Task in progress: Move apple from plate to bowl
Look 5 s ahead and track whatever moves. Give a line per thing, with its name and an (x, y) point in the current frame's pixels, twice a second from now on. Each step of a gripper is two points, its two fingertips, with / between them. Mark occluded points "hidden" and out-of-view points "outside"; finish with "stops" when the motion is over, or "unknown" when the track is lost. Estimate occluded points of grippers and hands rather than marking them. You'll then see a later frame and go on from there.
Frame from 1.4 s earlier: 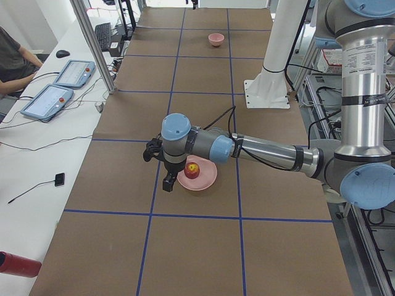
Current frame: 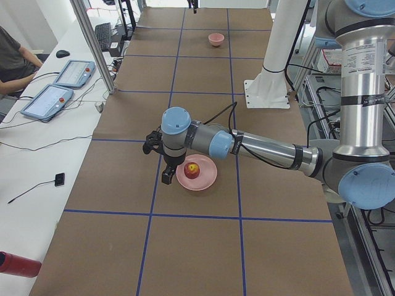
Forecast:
small pink bowl: (216, 39) (216, 39) (216, 39) (216, 39) (216, 39) (215, 40) (204, 43) (186, 47) (174, 57) (171, 76) (170, 84)
robot's left gripper: (169, 182)/(178, 164) (169, 181)/(177, 163) (170, 180)/(177, 161) (169, 179)/(176, 160) (169, 176)/(176, 157) stops
robot's right gripper: (195, 14)/(191, 9) (201, 26)/(198, 21) (209, 33)/(206, 28) (213, 35)/(210, 31) (213, 37)/(212, 34) (213, 37)/(213, 37) (210, 35)/(210, 34) (189, 37)/(189, 37) (172, 57)/(172, 56) (171, 76)/(171, 76) (174, 82)/(174, 81)

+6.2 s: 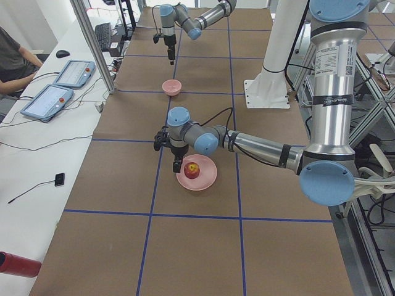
red-yellow apple: (192, 170) (192, 170) (192, 170) (192, 170) (190, 160) (186, 144) (182, 125) (176, 103) (172, 82) (172, 83) (172, 85)
robot's left gripper: (178, 172)/(182, 156) (184, 174)/(187, 159) (185, 177)/(188, 162) (187, 177)/(190, 162) (189, 178)/(192, 164) (189, 166)/(192, 153) (177, 124)/(177, 112) (174, 96)/(173, 87) (171, 87)/(170, 79) stops
robot's right gripper: (174, 66)/(175, 61) (174, 64)/(175, 58) (174, 63)/(176, 58) (175, 64)/(176, 59) (176, 64)/(177, 59) (175, 58)/(176, 53) (182, 34)/(182, 30) (194, 23)/(191, 18) stops

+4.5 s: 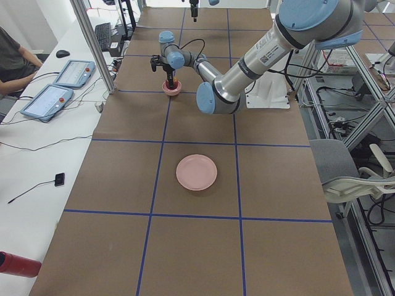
robot's left gripper: (171, 88)/(170, 80) (172, 89)/(171, 81) (172, 87)/(171, 77) (173, 96)/(174, 84) (175, 132)/(181, 119) (168, 171)/(177, 155) (164, 178)/(172, 160) (163, 182)/(170, 164) (164, 189)/(173, 170) stops
robot's right gripper: (195, 22)/(193, 17) (196, 22)/(193, 17) (195, 22)/(193, 17) (194, 22)/(192, 18) (192, 21)/(190, 16) (191, 17)/(189, 12) (193, 15)/(191, 10) (188, 15)/(186, 10) stops

